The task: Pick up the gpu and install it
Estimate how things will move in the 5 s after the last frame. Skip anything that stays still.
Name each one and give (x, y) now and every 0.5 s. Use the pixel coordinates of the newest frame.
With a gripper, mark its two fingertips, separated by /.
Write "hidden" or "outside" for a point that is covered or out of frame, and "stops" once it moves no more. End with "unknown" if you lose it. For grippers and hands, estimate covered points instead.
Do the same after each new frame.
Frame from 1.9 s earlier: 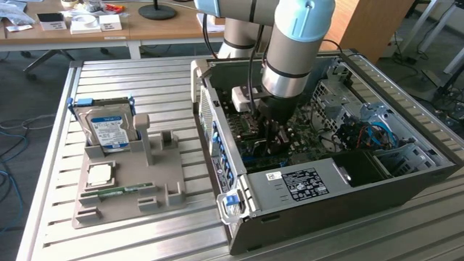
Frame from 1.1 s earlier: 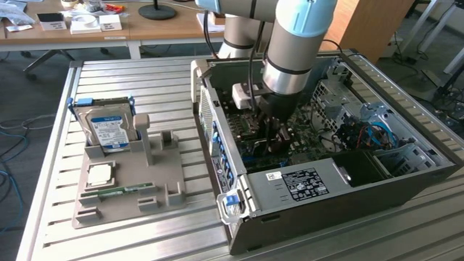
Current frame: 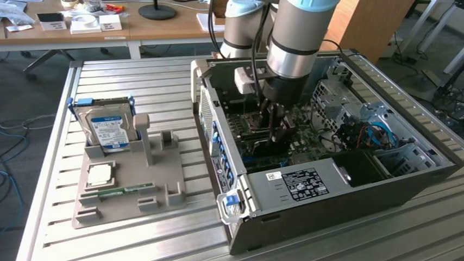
gripper: (263, 129)/(271, 145) (265, 124)/(272, 140) (265, 122)/(273, 138) stops

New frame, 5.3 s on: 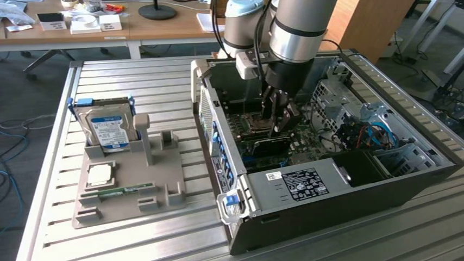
gripper: (265, 119)/(273, 135) (265, 119)/(273, 135) (266, 120)/(273, 134) (267, 124)/(271, 132) (269, 127)/(270, 128) stops

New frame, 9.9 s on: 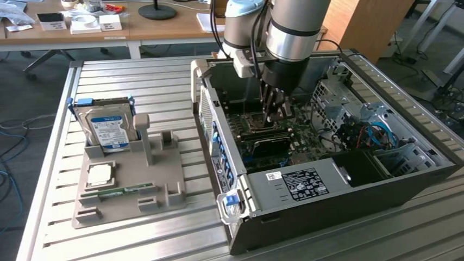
gripper: (266, 125)/(266, 125) (266, 125)/(266, 125) (266, 126)/(266, 126) (266, 126)/(266, 126) (267, 129)/(267, 129) (267, 130)/(267, 131) (267, 130)/(267, 131) (266, 132)/(267, 133) stops

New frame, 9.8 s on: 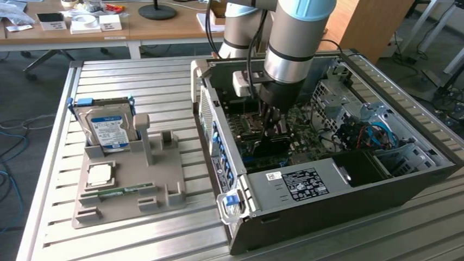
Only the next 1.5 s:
gripper: (265, 139)/(265, 139) (266, 134)/(266, 134) (267, 130)/(267, 130) (269, 126)/(269, 126)

